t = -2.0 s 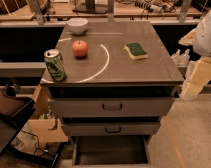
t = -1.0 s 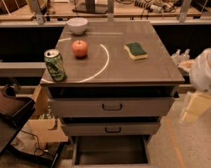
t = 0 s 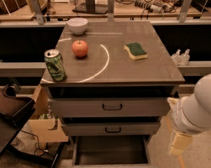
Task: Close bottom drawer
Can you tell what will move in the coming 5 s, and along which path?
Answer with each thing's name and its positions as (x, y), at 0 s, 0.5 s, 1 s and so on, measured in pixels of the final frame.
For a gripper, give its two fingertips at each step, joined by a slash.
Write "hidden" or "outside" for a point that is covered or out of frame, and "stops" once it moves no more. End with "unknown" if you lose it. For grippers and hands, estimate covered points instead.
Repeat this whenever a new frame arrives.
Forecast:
white robot gripper with yellow fingers: (168, 99)/(172, 153) (169, 109)/(171, 161) (173, 125)/(175, 167) (172, 140)/(175, 167) (166, 154)/(170, 167) outside outside outside outside outside outside

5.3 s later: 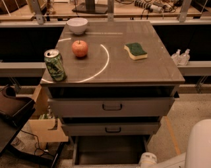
gray drawer with black handle: (111, 154) (111, 154) (111, 154) (111, 153) (111, 149) (111, 146) (111, 144) (111, 143) (111, 142) stops
white robot gripper with yellow fingers: outside outside outside (128, 165)/(129, 167) (126, 159)/(127, 167) (126, 156)/(127, 164) (125, 153)/(127, 162) (124, 151)/(126, 160) (123, 150)/(125, 158) stops

